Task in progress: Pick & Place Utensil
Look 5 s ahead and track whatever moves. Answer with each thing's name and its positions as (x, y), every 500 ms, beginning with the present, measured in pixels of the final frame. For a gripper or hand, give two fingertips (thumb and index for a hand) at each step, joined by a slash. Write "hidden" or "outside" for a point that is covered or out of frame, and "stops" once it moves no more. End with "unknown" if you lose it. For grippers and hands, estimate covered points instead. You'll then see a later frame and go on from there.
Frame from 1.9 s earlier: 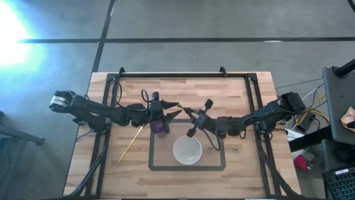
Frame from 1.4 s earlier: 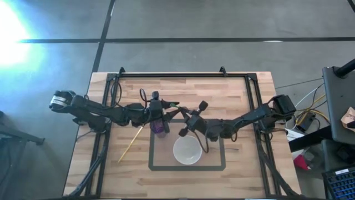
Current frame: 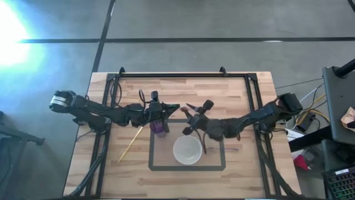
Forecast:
gold spoon with green handle: (179, 107) (179, 110) (182, 117) (187, 121) (190, 121) (190, 121) (189, 120) (190, 120) (196, 116) (204, 114) (208, 119)
robot's left gripper: (179, 106)/(179, 106) (180, 110)/(180, 110) (182, 118)/(182, 118) (190, 121)/(190, 121) (191, 121)/(191, 121) (192, 120)/(192, 120) (192, 120)/(192, 120) (192, 120)/(192, 121) (191, 115)/(191, 123) (183, 112)/(184, 120) (174, 112)/(174, 120)
robot's right gripper: (184, 108)/(187, 104) (192, 116)/(194, 110) (191, 127)/(191, 120) (185, 127)/(185, 120) (185, 124)/(186, 117) (183, 123)/(184, 116) (183, 119)/(183, 118) (184, 119)/(184, 119) (191, 115)/(191, 115) (205, 110)/(205, 110) (210, 111)/(210, 111)

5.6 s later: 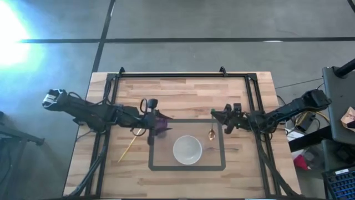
gold spoon with green handle: (212, 125) (201, 131) (190, 137) (185, 140) (183, 140) (182, 140) (183, 141) (183, 143) (184, 145) stops
robot's left gripper: (172, 119)/(172, 128) (170, 131)/(168, 139) (165, 135)/(164, 144) (159, 139)/(158, 147) (158, 140)/(157, 148) (158, 140)/(157, 147) (157, 140)/(157, 147) (157, 140)/(157, 147) (157, 140)/(156, 147) (155, 139)/(154, 147) (148, 140)/(148, 147)
robot's right gripper: (210, 113)/(210, 113) (197, 118)/(197, 118) (185, 126)/(185, 126) (177, 131)/(177, 131) (175, 132)/(175, 132) (175, 130)/(175, 130) (175, 130)/(175, 130) (175, 133)/(176, 132) (175, 133)/(176, 131) (178, 132)/(179, 128) (187, 125)/(187, 119)

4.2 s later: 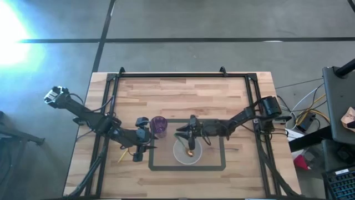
yellow straw: (132, 142) (132, 142) (132, 142) (132, 142) (132, 142) (132, 142) (132, 142) (132, 142) (129, 140) (128, 136) (132, 118)
robot's left gripper: (157, 140)/(156, 147) (153, 142)/(152, 149) (142, 139)/(143, 145) (133, 137)/(135, 143) (130, 137)/(134, 142) (130, 137)/(134, 141) (132, 136)/(136, 140) (132, 136)/(135, 140) (132, 137)/(132, 137) (131, 133)/(132, 133) (133, 118)/(133, 118)
robot's right gripper: (176, 133)/(176, 130) (181, 130)/(182, 125) (192, 117)/(192, 112) (197, 113)/(198, 108) stops

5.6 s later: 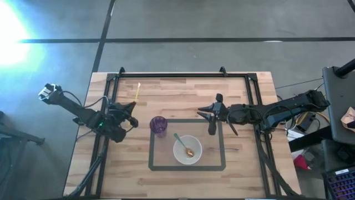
yellow straw: (135, 103) (141, 103) (149, 102) (154, 109) (157, 114) (159, 117) (162, 117) (163, 116) stops
robot's left gripper: (135, 103)/(135, 103) (140, 102)/(140, 102) (148, 102)/(148, 102) (156, 110)/(156, 110) (157, 114)/(157, 114) (160, 118)/(160, 118) (163, 117)/(163, 117) stops

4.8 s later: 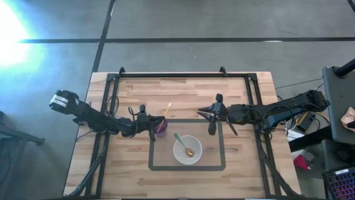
robot's left gripper: (165, 118)/(165, 118) (164, 116)/(166, 120) (163, 115)/(165, 119) (164, 115)/(166, 119) (162, 114)/(163, 119) (160, 122)/(161, 128) (159, 125)/(160, 131) stops
robot's right gripper: (197, 112)/(198, 110) (197, 112)/(198, 110) (197, 114)/(198, 112) (202, 123)/(202, 121) (210, 141)/(209, 139) (219, 153)/(218, 151) (224, 150)/(224, 147) (226, 150)/(225, 145) (227, 152)/(227, 147) stops

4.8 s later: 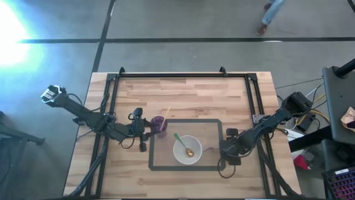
metal fork: (221, 149) (220, 148) (221, 148) (225, 139) (221, 136) (214, 133) (211, 138) (205, 139) (198, 141) (195, 143) (195, 143)
hand on the left: outside outside outside (220, 9)/(218, 12) (207, 23)/(205, 26) (191, 42)/(189, 45) (171, 44)/(168, 47) outside (195, 44)/(194, 48) (191, 48)/(189, 51) (188, 52)/(186, 56)
hand on the right: outside outside (276, 3)/(278, 5) (250, 27)/(252, 30) (244, 35)/(246, 37) (243, 38)/(245, 41) (244, 45)/(246, 47) (240, 56)/(242, 58) (237, 60)/(239, 62) (244, 50)/(247, 52) (252, 45)/(255, 47)
robot's left gripper: (159, 125)/(160, 131) (159, 125)/(160, 131) (159, 125)/(160, 131) (159, 125)/(160, 131) (159, 125)/(160, 131) (160, 126)/(161, 134) (162, 126)/(162, 135) (165, 126)/(165, 136) (174, 132)/(173, 142) (180, 138)/(179, 147) (181, 139)/(181, 148)
robot's right gripper: (228, 151)/(228, 146) (228, 148)/(228, 148) (228, 149)/(228, 149) (235, 143)/(235, 143) (227, 133)/(227, 133) (217, 135)/(217, 135) (217, 140)/(217, 140) (212, 144)/(212, 144) (209, 144)/(209, 144) (207, 145)/(207, 145) (204, 145)/(204, 145)

